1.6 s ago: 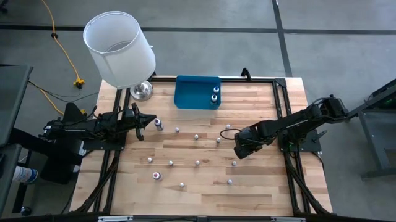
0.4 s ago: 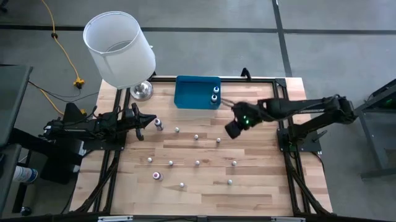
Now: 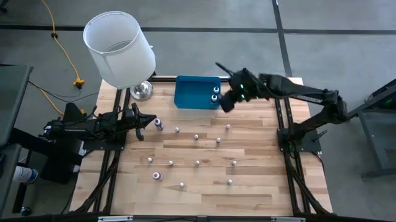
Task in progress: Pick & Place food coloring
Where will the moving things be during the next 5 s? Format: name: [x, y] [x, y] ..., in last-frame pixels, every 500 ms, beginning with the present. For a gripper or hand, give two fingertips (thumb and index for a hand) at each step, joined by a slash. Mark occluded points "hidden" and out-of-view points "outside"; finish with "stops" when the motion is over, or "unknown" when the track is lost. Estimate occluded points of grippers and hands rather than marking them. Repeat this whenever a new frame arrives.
human hand: outside outside [224, 205]/[226, 198] [216, 205]/[220, 195] [213, 202]/[217, 193] [209, 203]/[213, 193] [199, 206]/[202, 197] [190, 211]/[195, 203] [189, 214]/[193, 207] [187, 216]/[192, 209] [188, 218]/[192, 210]
robot's right gripper: [221, 96]/[223, 95] [213, 71]/[215, 69] [213, 77]/[214, 76] [214, 86]/[215, 85] [214, 87]/[215, 86] [210, 86]/[211, 84] [203, 90]/[205, 89] [205, 98]/[206, 96] [208, 100]/[209, 98] [207, 102]/[208, 99] [206, 100]/[207, 95]

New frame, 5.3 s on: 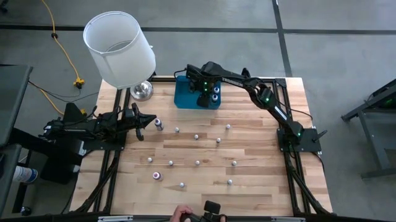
human hand: [188, 220]/[192, 211] [195, 221]/[203, 219] outside outside outside outside outside outside outside outside outside
robot's right gripper: [206, 100]/[207, 94] [208, 100]/[209, 95] [219, 105]/[220, 99] [237, 121]/[237, 115] [232, 129]/[232, 122] [228, 130]/[228, 124] [228, 130]/[227, 125] [228, 130]/[228, 125] [228, 129]/[228, 126] [225, 123]/[225, 121] [213, 99]/[214, 97]

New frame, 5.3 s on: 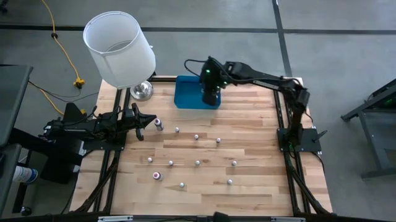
human hand: outside outside [195, 220]/[202, 206] [200, 218]/[204, 204] [200, 218]/[204, 204] [200, 218]/[204, 204] [201, 217]/[204, 203] [201, 216]/[204, 203] [200, 219]/[205, 210] [199, 221]/[205, 216] outside
robot's right gripper: [204, 91]/[205, 89] [198, 93]/[199, 91] [203, 94]/[204, 92] [206, 97]/[207, 95] [206, 97]/[207, 95] [205, 98]/[206, 96] [205, 98]/[206, 96] [204, 99]/[206, 95] [202, 95]/[204, 90] [204, 93]/[205, 87] [221, 114]/[221, 108]

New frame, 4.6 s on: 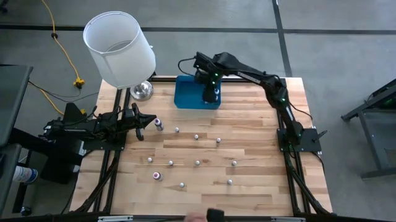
human hand: [199, 221]/[205, 218] outside outside outside outside outside outside outside outside outside [194, 206]/[202, 194]
robot's right gripper: [206, 96]/[207, 90] [227, 120]/[225, 114] [250, 147]/[248, 141] [243, 162]/[239, 156] [236, 166]/[233, 160] [235, 167]/[233, 162] [232, 166]/[231, 163] [215, 143]/[214, 140] [197, 96]/[199, 94] [191, 82]/[193, 81] [198, 86]/[201, 85]

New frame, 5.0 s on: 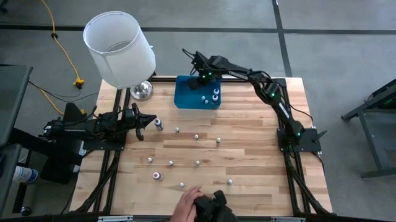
human hand: [194, 206]/[202, 194] [200, 199]/[208, 187] [202, 197]/[210, 186] [202, 197]/[210, 185] [204, 198]/[211, 186] [211, 207]/[217, 192] outside outside outside outside outside
robot's right gripper: [198, 86]/[201, 85] [206, 85]/[208, 84] [210, 90]/[212, 89] [210, 90]/[213, 89] [208, 88]/[212, 86] [208, 79]/[212, 77] [221, 84]/[224, 80] [239, 107]/[241, 102] [259, 137]/[260, 132] [248, 153]/[247, 148] [229, 148]/[227, 143]

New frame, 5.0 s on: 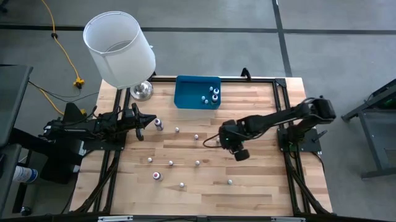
robot's right gripper: [229, 148]/[227, 143] [219, 139]/[218, 134] [220, 140]/[219, 135] [220, 141]/[219, 136] [219, 142]/[217, 138] [219, 143]/[218, 138] [218, 142]/[218, 140] [216, 137]/[216, 135] [204, 109]/[205, 107] [194, 89]/[195, 88] [199, 81]/[201, 80]

